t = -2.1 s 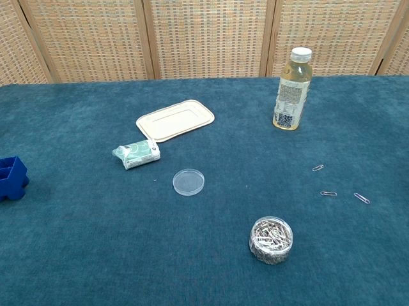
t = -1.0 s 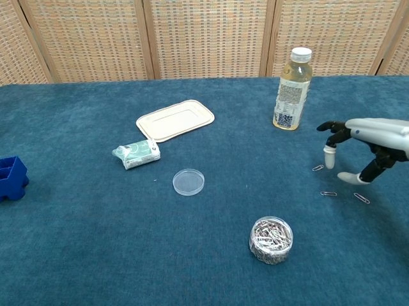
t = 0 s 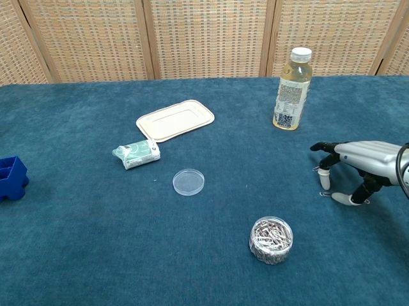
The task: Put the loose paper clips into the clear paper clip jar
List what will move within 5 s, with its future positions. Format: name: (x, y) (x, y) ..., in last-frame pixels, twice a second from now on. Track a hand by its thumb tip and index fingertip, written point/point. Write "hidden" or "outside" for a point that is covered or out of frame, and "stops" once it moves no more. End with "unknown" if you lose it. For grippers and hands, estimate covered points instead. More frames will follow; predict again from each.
silver paper clip: (327, 194) (326, 194) (322, 194) (316, 193) (302, 185) (276, 215) (271, 232) (278, 234) stops
silver and black robot hand: (333, 195)/(326, 188) (331, 196)/(325, 190) (327, 196)/(323, 194) (319, 194)/(316, 192) (305, 186)/(301, 185) (280, 214)/(276, 212) (275, 232)/(270, 230) (283, 234)/(277, 227) (288, 209)/(271, 193) (330, 174)/(320, 170) (358, 175)/(352, 182)

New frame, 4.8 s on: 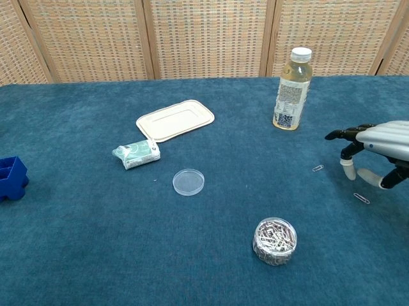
silver paper clip: (362, 198) (362, 198) hidden (362, 198) (360, 200) (356, 207) (355, 208) (355, 208) (356, 207) (359, 209) (357, 205)
silver and black robot hand: (359, 171)/(352, 178) (358, 182)/(353, 189) (354, 189)/(351, 197) (360, 180)/(358, 187) (360, 187)/(358, 193) (354, 187)/(348, 187) (360, 206)/(352, 199) (357, 208)/(349, 201) (359, 210)/(351, 203) (359, 211)/(356, 207) (357, 207)/(356, 204)

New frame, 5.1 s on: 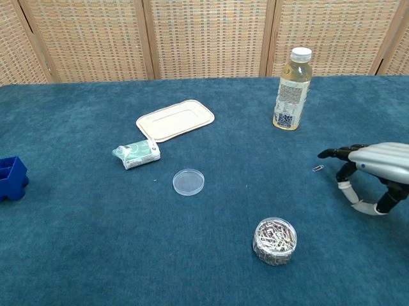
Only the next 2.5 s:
silver paper clip: (357, 203) (327, 197) (292, 214) (280, 232) (275, 238) (274, 238)
silver and black robot hand: (356, 205)/(355, 202) (326, 199)/(325, 195) (292, 217)/(290, 213) (281, 234)/(279, 230) (279, 241)/(270, 232) (292, 208)/(282, 197)

